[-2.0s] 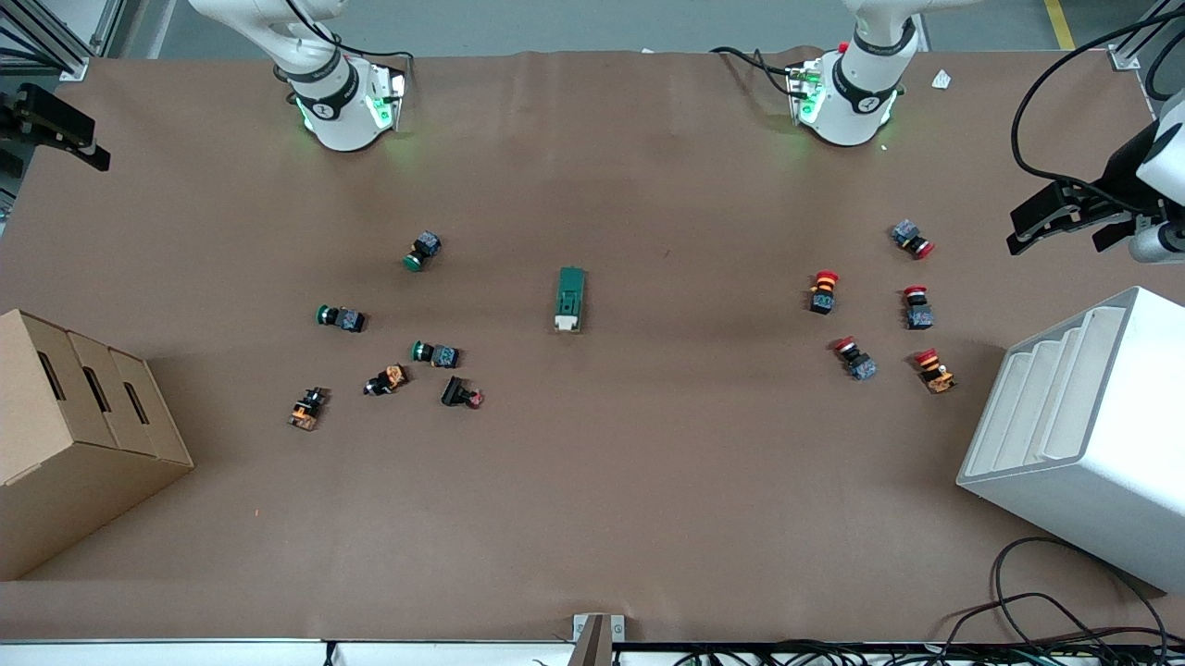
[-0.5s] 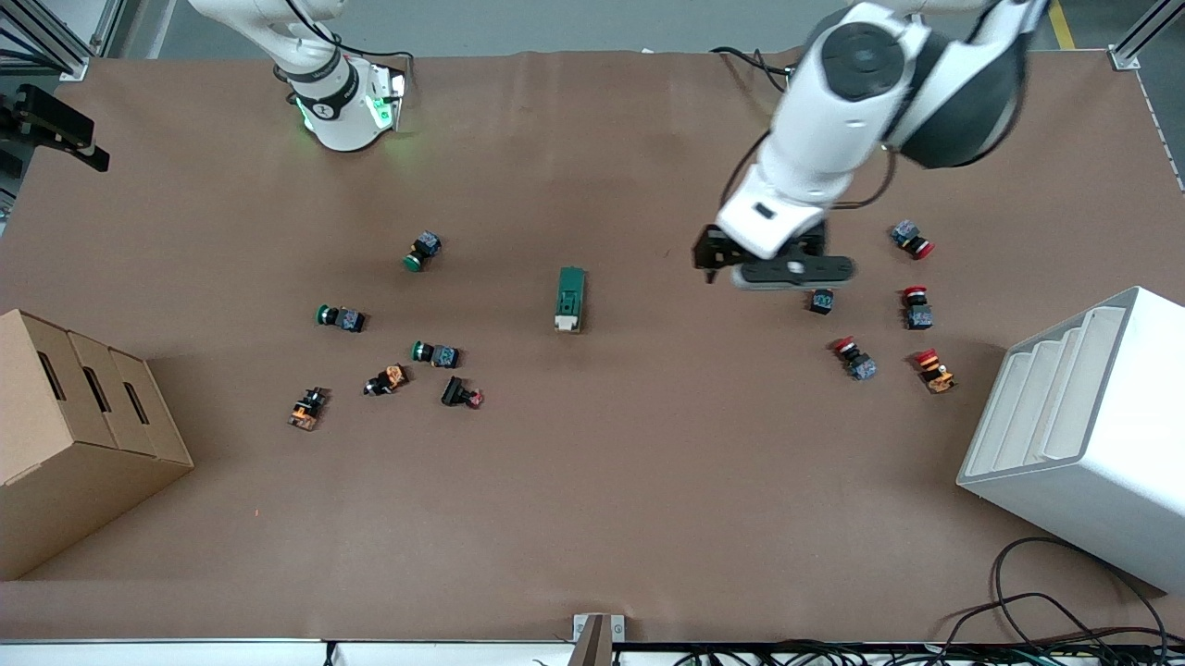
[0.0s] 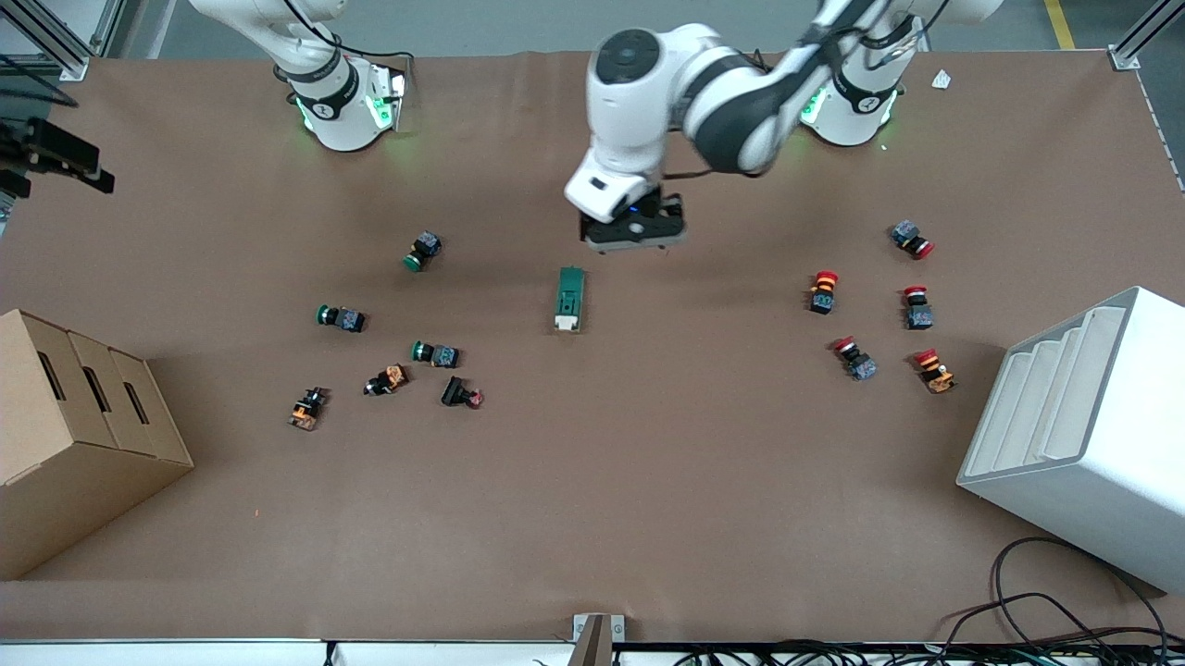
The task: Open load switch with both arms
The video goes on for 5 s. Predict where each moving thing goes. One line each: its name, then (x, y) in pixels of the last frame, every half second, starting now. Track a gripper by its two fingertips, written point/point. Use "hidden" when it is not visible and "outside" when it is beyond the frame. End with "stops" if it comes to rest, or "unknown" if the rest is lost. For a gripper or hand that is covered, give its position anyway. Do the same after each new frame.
robot's left gripper: (602, 249)/(656, 244) (565, 246)/(613, 236) (552, 231)/(596, 224) (559, 238)/(602, 235) (561, 245)/(603, 243) (556, 248)/(598, 246) stops
robot's right gripper: (35, 194)/(113, 189) (94, 299)/(158, 299) (143, 291)/(203, 310) (304, 274)/(351, 315) (441, 267)/(466, 317) (519, 280)/(529, 330) (545, 300)/(549, 349) (558, 289)/(562, 336) (561, 273)/(566, 321) (561, 253)/(568, 301) (559, 267)/(566, 316)

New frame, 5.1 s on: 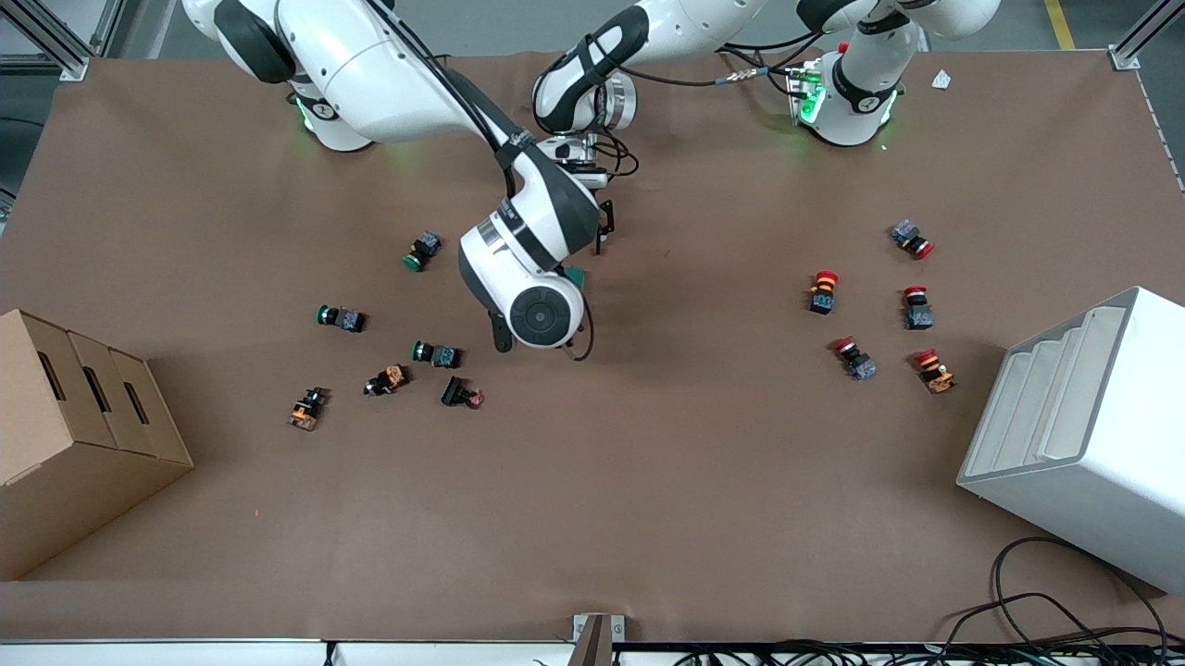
robot's right gripper: (559, 273)/(566, 322) (559, 278)/(566, 326) (554, 259)/(563, 306) (554, 246)/(564, 293) (554, 242)/(564, 289) (558, 235)/(568, 282) (559, 236)/(570, 282) (560, 234)/(570, 279) (560, 233)/(570, 279) (560, 233)/(571, 278) (545, 244)/(562, 290)

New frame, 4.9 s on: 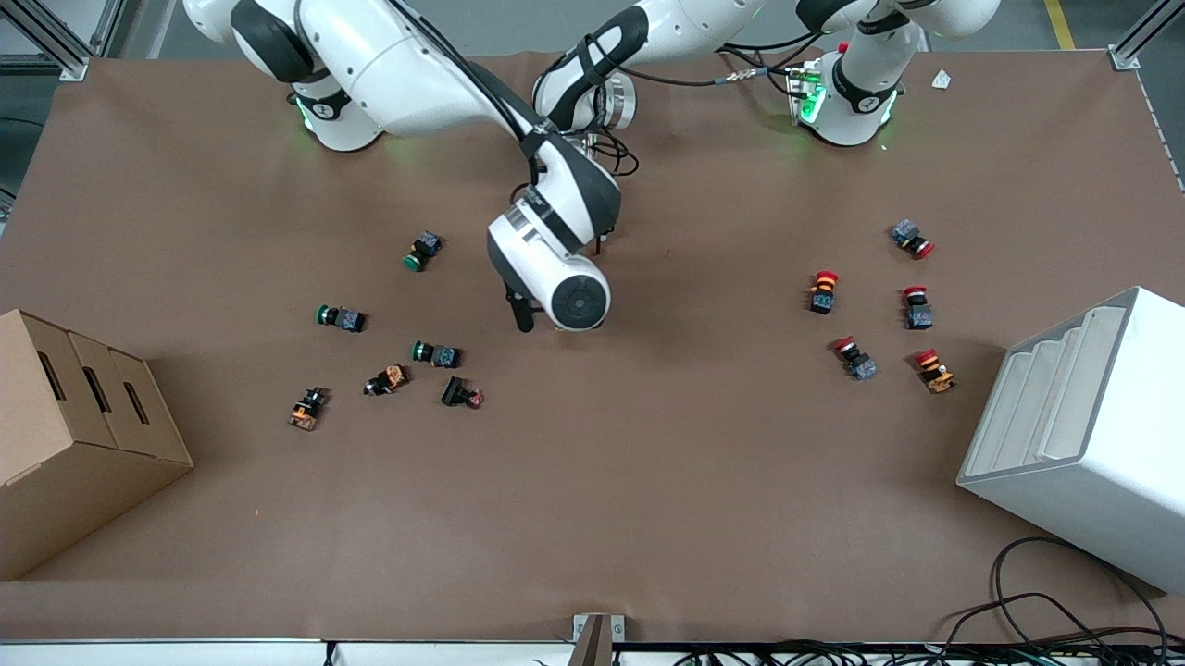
robot's left gripper: (553, 252)/(596, 253) (550, 252)/(593, 254) (538, 254)/(582, 251) (533, 256)/(582, 247) (580, 306)/(636, 291) (675, 329)/(738, 310) (814, 315)/(888, 304) (955, 275)/(1032, 272) (989, 227)/(1066, 225) (990, 211)/(1068, 210) (998, 216)/(1076, 215)
robot's right gripper: (555, 240)/(569, 286) (472, 279)/(507, 323) (321, 321)/(378, 348) (164, 344)/(230, 349) (92, 327)/(162, 333) (51, 321)/(124, 324) (58, 301)/(132, 302) (69, 298)/(144, 297) (55, 270)/(133, 272) (40, 227)/(120, 230) (23, 200)/(105, 203)

